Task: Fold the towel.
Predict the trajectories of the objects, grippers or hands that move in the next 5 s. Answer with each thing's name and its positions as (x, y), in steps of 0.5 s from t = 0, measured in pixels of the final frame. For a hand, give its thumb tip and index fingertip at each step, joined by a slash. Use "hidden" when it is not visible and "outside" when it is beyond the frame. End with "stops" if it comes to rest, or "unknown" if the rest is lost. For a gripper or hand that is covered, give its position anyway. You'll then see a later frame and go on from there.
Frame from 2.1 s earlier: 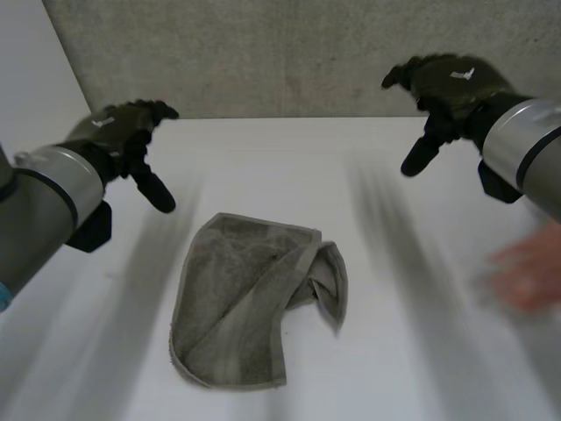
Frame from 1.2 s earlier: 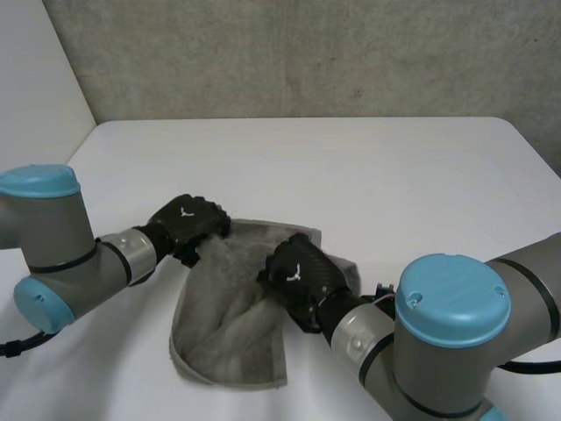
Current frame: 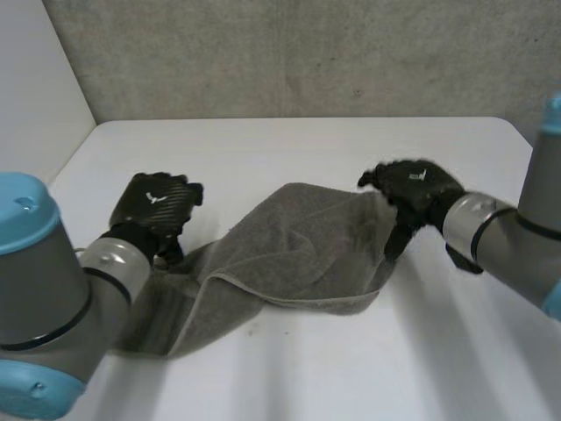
gray towel: (269, 261) (269, 261) (269, 261) (276, 246) (289, 242) (292, 195) (282, 158) (275, 196) (278, 217) (282, 171) (284, 87)
left robot hand: (176, 261)/(199, 201) (170, 304)/(189, 252) (164, 346)/(180, 303) (182, 339)/(195, 292) (179, 329)/(191, 282) (165, 215)/(174, 184) (171, 167)/(178, 141) (165, 242)/(176, 215) (147, 273)/(161, 242) (130, 202)/(145, 178) (117, 79)/(130, 67)
right robot hand: (389, 257)/(360, 184) (374, 270)/(351, 222) (359, 282)/(343, 261) (380, 217)/(367, 195) (406, 211)/(389, 189) (418, 165)/(400, 146) (405, 135)/(385, 111) (398, 226)/(381, 204) (411, 256)/(397, 238) (429, 192)/(414, 177) (449, 80)/(435, 66)

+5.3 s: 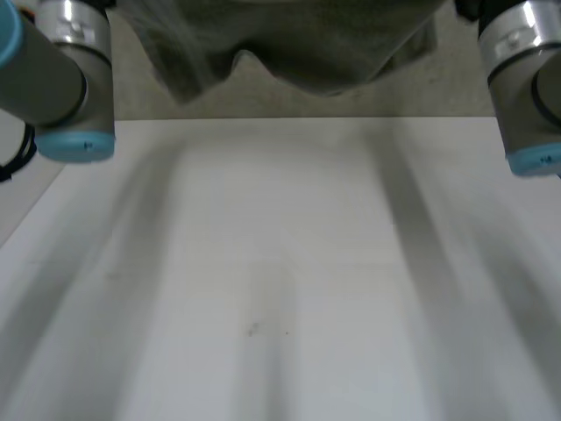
gray towel: (285, 37) (282, 110) (279, 182) (278, 211) (278, 203) (312, 275) (309, 266) (306, 257) (324, 254) (360, 258) (320, 261)
left robot hand: (110, 5)/(121, 0) (113, 108)/(124, 96) (117, 211)/(128, 193) (118, 252)/(129, 232) (115, 249)/(125, 226) (80, 325)/(106, 291) (104, 292)/(126, 248) (128, 259)/(145, 204) (145, 236)/(158, 171) (155, 231)/(164, 155) (180, 228)/(192, 146)
right robot hand: (461, 12)/(448, 0) (450, 116)/(435, 96) (438, 220)/(423, 192) (426, 267)/(415, 246) (438, 218)/(430, 204) (530, 316)/(502, 286) (507, 301)/(477, 260) (483, 286)/(452, 234) (498, 261)/(470, 212) (537, 232)/(517, 199) (410, 254)/(374, 203)

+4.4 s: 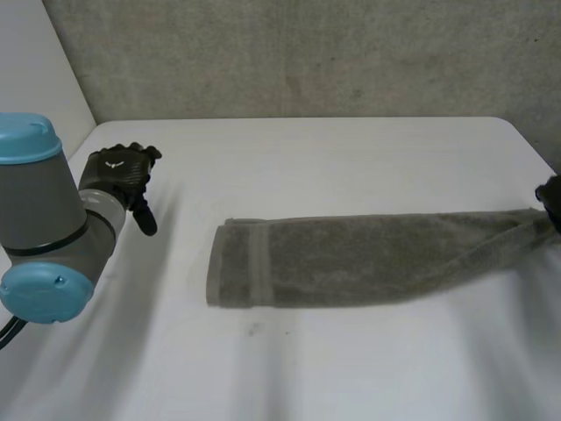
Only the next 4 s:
gray towel: (366, 258) (327, 261) (296, 263) (297, 263) (288, 263) (266, 265) stops
left robot hand: (151, 232)/(160, 156) (176, 229)/(187, 148) (219, 245)/(238, 160) (281, 296)/(305, 215) (214, 274)/(217, 196) (175, 271)/(177, 186) (229, 265)/(236, 181) (220, 234)/(228, 143) (175, 188)/(182, 87)
right robot hand: (558, 228)/(540, 198) (430, 250)/(397, 202) (347, 281)/(305, 217) (392, 312)/(364, 257) (331, 295)/(311, 268) (237, 297)/(212, 265) (297, 275)/(271, 211) (353, 220)/(334, 138) (408, 146)/(401, 54)

